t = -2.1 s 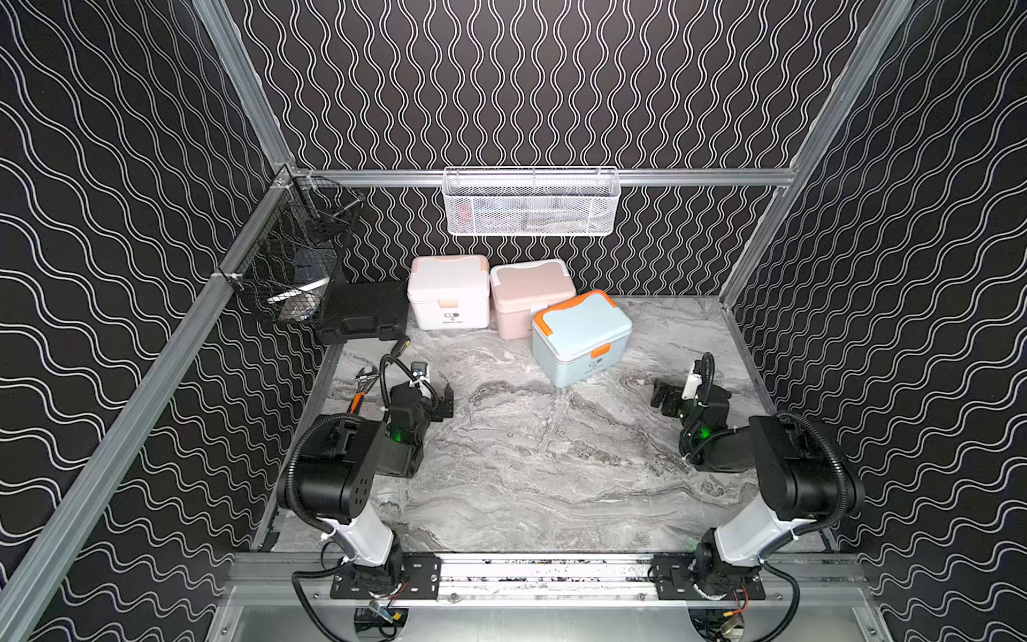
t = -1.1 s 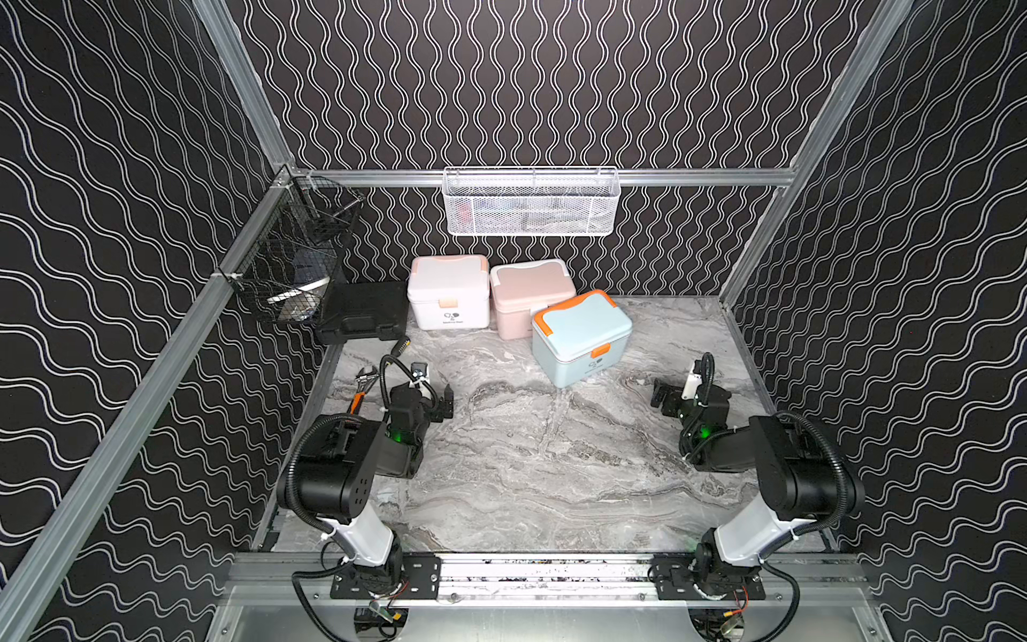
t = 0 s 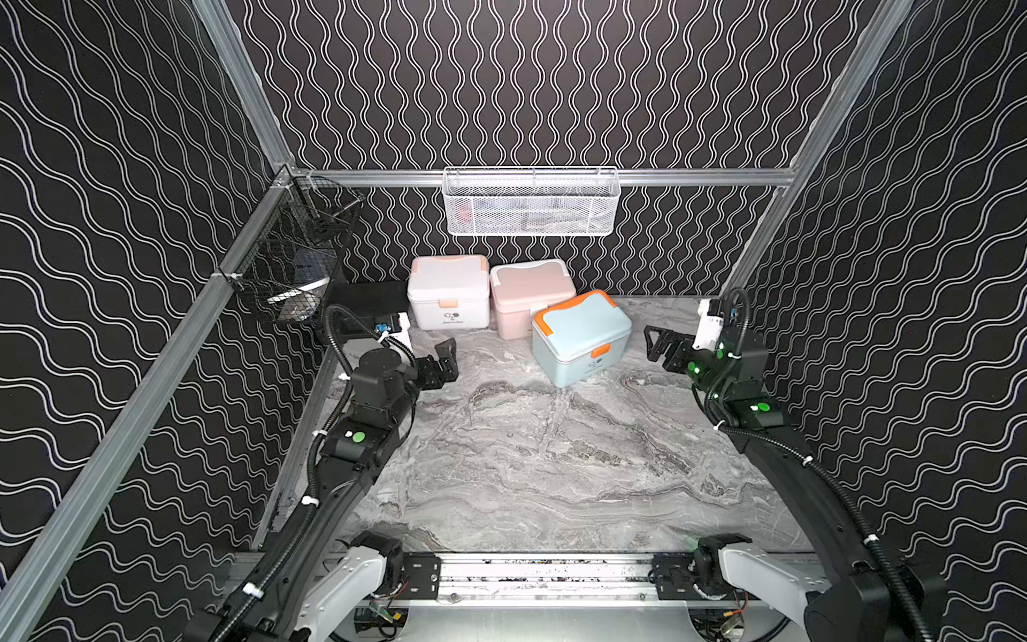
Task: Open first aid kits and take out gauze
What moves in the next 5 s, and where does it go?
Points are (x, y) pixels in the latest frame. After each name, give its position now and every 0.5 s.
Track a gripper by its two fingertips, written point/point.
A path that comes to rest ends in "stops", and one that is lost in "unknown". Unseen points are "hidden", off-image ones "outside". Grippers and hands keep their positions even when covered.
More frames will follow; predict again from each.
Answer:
light blue first aid kit with orange trim: (581, 337) (581, 337) (580, 339) (577, 342) (575, 345) (560, 367) (556, 373) (547, 384) (531, 412) stops
robot's left gripper: (412, 347)/(454, 341) (430, 387)/(465, 374) (473, 372)/(503, 357) (515, 358)/(546, 345) (529, 353)/(560, 343) (508, 364)/(541, 355) (498, 370)/(529, 358) (499, 385)/(528, 374) (457, 403)/(493, 391) (465, 442)/(497, 428) (486, 427)/(517, 414)
robot's right gripper: (647, 329)/(684, 337) (639, 328)/(669, 346) (624, 308)/(651, 326) (610, 302)/(630, 318) (603, 316)/(620, 330) (583, 356)/(606, 366) (583, 329)/(607, 344) (568, 363)/(590, 376) (572, 412)/(602, 422) (557, 354)/(590, 362) (543, 386)/(568, 389)

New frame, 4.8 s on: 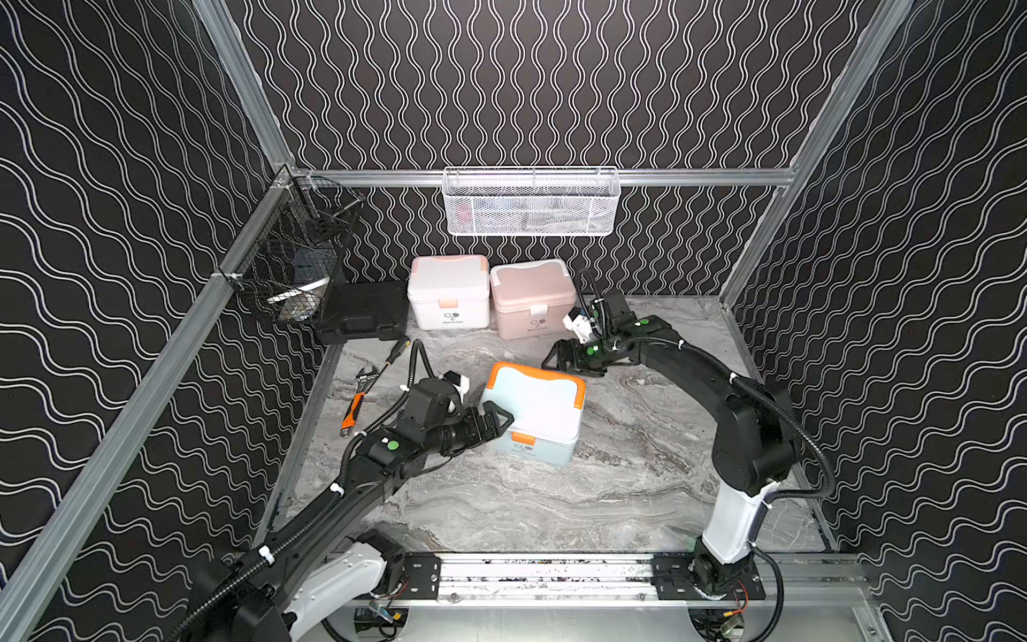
light blue first aid kit with orange trim: (533, 412) (536, 433) (542, 438) (549, 438) (558, 440) (557, 440) (555, 446) stops
robot's left gripper: (483, 433)/(513, 419) (492, 425)/(522, 412) (497, 434)/(525, 421) (510, 441)/(538, 429) (502, 432)/(532, 423) (502, 456)/(527, 444) (510, 445)/(527, 433) (507, 442)/(517, 427) (513, 444)/(519, 429) (514, 442)/(516, 426) (503, 431)/(503, 420)
robot's right gripper: (543, 366)/(568, 370) (548, 425)/(572, 426) (555, 412)/(588, 415) (558, 407)/(591, 414) (569, 407)/(600, 411) (561, 423)/(590, 421) (559, 423)/(592, 419) (537, 433)/(558, 426) (529, 433)/(547, 426) (524, 429)/(541, 423) (517, 423)/(534, 417)

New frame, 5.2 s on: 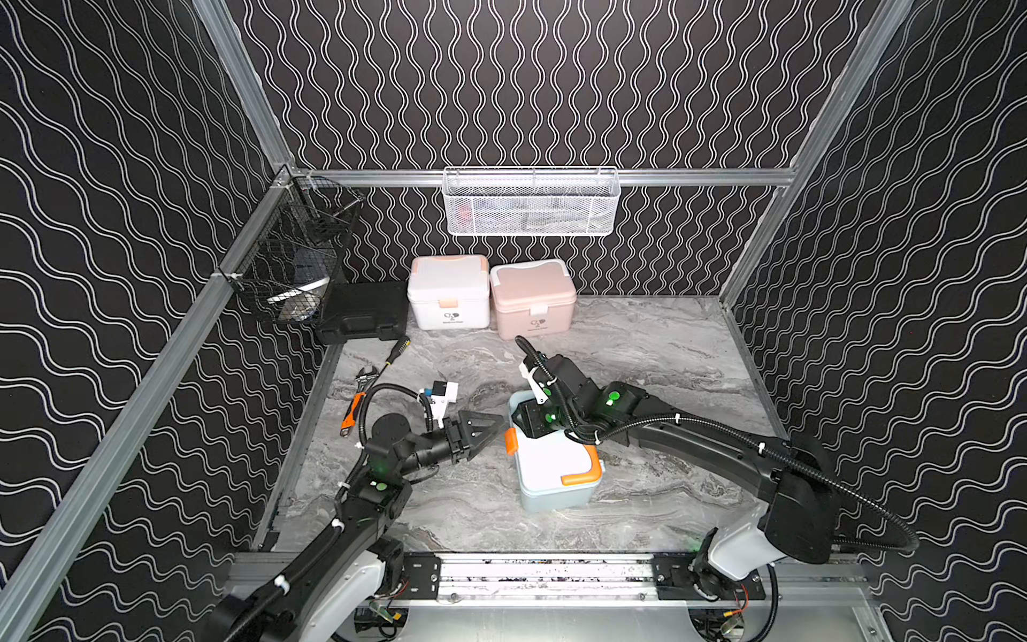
robot's left gripper: (498, 431)/(502, 420) (474, 440)/(496, 428) (488, 446)/(527, 442) (478, 443)/(514, 442) (458, 458)/(493, 455) (498, 441)/(521, 436) (506, 440)/(529, 434) (498, 445)/(523, 439) (499, 446)/(525, 439) (496, 446)/(522, 434) (499, 444)/(521, 428)
robot's right gripper: (516, 422)/(534, 416) (539, 427)/(570, 418) (565, 434)/(598, 428) (558, 433)/(591, 427) (558, 434)/(591, 428) (570, 435)/(591, 434) (565, 437)/(584, 437) (561, 438)/(579, 438) (559, 438)/(577, 439) stops

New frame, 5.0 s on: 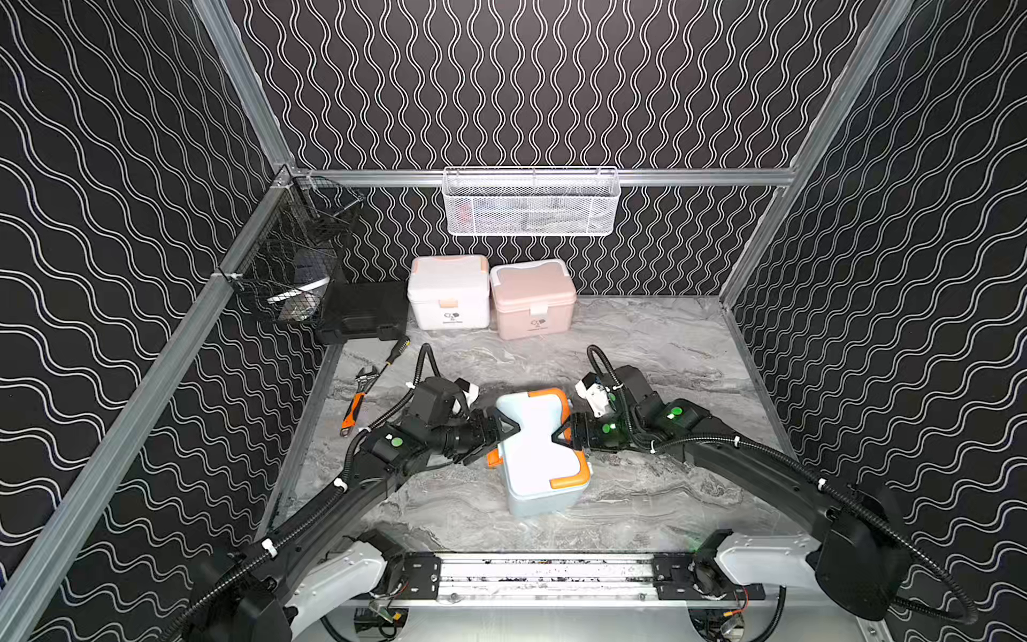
light blue first aid kit with orange trim: (541, 451) (540, 450) (537, 447) (542, 445) (557, 445) (571, 450) stops
white gauze packet: hidden hidden hidden hidden (549, 422) (549, 422) (549, 422) (549, 422) (545, 420) (517, 404) (452, 385)
robot's left gripper: (499, 444)/(521, 428) (500, 441)/(521, 425) (516, 418)/(533, 403) (565, 403)/(589, 390) (594, 396)/(636, 400) (535, 409)/(571, 416) (525, 414)/(546, 420) (530, 420)/(545, 424) (530, 416)/(532, 416) (503, 394)/(505, 394) (433, 376)/(434, 376)
robot's right gripper: (553, 440)/(575, 443) (550, 440)/(575, 443) (549, 432)/(579, 438) (599, 399)/(627, 409) (631, 396)/(664, 406) (613, 394)/(643, 401) (581, 440)/(606, 441) (581, 445)/(606, 445) (578, 442)/(604, 443) (562, 435)/(596, 435) (540, 446)/(573, 441)

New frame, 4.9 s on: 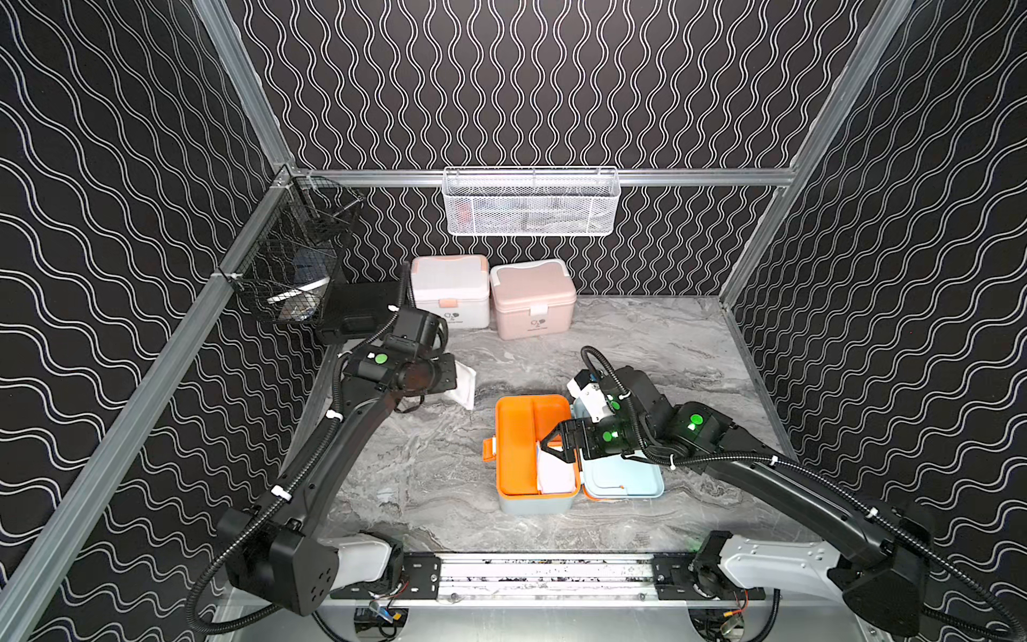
white gauze packet: (459, 384) (429, 391) (416, 401) (414, 401) (412, 401) (411, 401) (411, 401) (411, 401) (411, 401) hidden hidden
white gauze packet: (555, 469) (555, 469) (555, 469) (555, 469) (555, 469) (555, 469) (555, 469) (554, 468) (546, 465) (480, 427) (457, 434)
robot's left gripper: (444, 377)/(446, 377) (413, 375)/(415, 375) (399, 389)/(401, 389) (378, 384)/(404, 381) (441, 390)/(486, 391) (521, 450)/(549, 462) (532, 468)/(546, 474) (540, 473)/(542, 473) (537, 455)/(539, 455) (458, 420)/(460, 420) (416, 426)/(418, 426)
robot's right gripper: (542, 445)/(576, 440) (538, 450)/(571, 444) (537, 451)/(570, 446) (540, 451)/(573, 445) (568, 433)/(605, 432) (581, 433)/(619, 436) (586, 436)/(624, 440) (584, 439)/(622, 442) (572, 441)/(608, 441) (548, 447)/(582, 440) (536, 452)/(571, 443)

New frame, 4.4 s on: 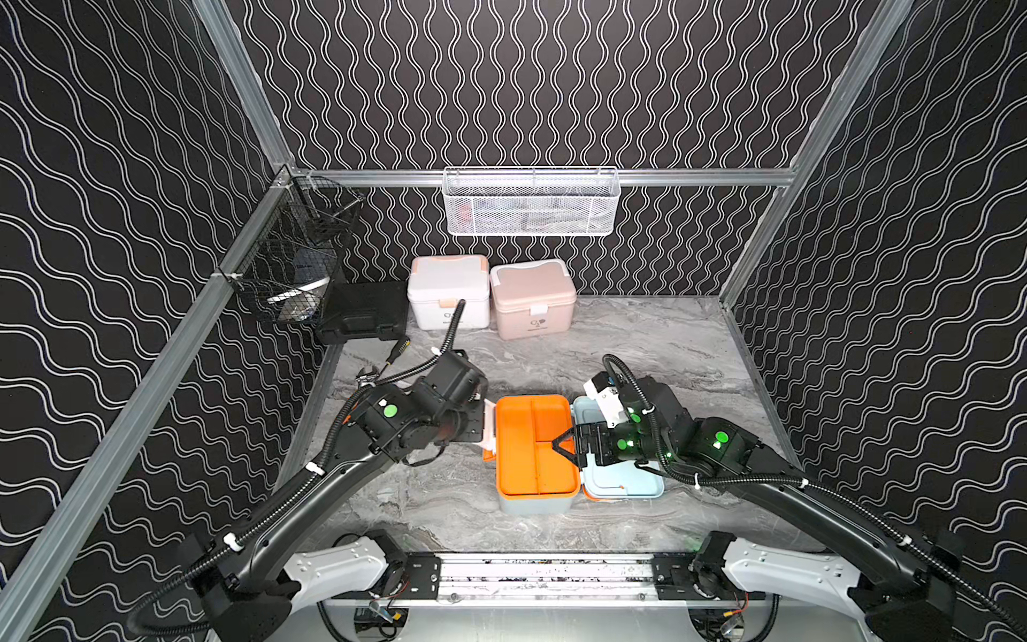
white gauze packet: (485, 425) (462, 432) (439, 439) (418, 445) (404, 445) stops
robot's left gripper: (473, 420)/(475, 420) (419, 424)/(421, 424) (415, 430)/(416, 430) (407, 432)/(409, 432) (388, 426)/(405, 428) (391, 422)/(410, 423) (432, 442)/(433, 442) (430, 446)/(431, 446) (428, 436)/(430, 435) (433, 391)/(465, 384) (435, 411)/(470, 405)
robot's right gripper: (554, 445)/(587, 439) (536, 451)/(570, 442) (534, 453)/(569, 444) (535, 456)/(571, 446) (536, 456)/(572, 447) (537, 457)/(573, 447) (539, 458)/(574, 449) (542, 459)/(577, 451) (543, 459)/(578, 451) (541, 448)/(577, 439) (542, 437)/(579, 429)

